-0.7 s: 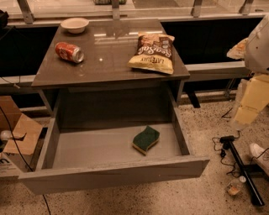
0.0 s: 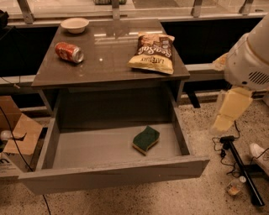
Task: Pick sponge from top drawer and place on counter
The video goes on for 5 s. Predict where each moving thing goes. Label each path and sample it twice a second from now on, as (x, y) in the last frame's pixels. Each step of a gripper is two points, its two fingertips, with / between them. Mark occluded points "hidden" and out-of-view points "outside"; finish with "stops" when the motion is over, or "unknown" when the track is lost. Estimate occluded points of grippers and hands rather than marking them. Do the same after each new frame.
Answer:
green and yellow sponge: (146, 140) (146, 140) (146, 140) (146, 140) (146, 140) (146, 140) (146, 140) (146, 140) (145, 139) (142, 140) (138, 131)
robot gripper with yellow fingers: (214, 133)/(214, 65) (198, 138)/(200, 74) (182, 142)/(187, 82) (164, 143)/(173, 90) (146, 144)/(159, 98) (133, 144)/(148, 105) (133, 147)/(149, 113) (135, 151)/(150, 121) (136, 155)/(148, 128) (134, 152)/(141, 134) (132, 143)/(139, 125)

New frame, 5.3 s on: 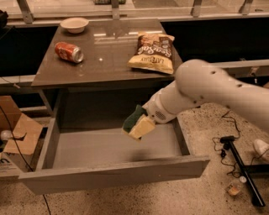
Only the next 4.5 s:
green and yellow sponge: (136, 123) (135, 102) (134, 98) (126, 86) (113, 71) (105, 60) (96, 52) (94, 51) (97, 54) (97, 51)
robot gripper with yellow fingers: (131, 136)/(137, 116) (132, 117)/(135, 94) (131, 114)/(134, 89) (124, 102)/(126, 78) (111, 86)/(113, 63) (104, 75)/(106, 53) (95, 66)/(97, 45) (93, 65)/(96, 44) (96, 66)/(98, 47) (96, 64)/(97, 42)

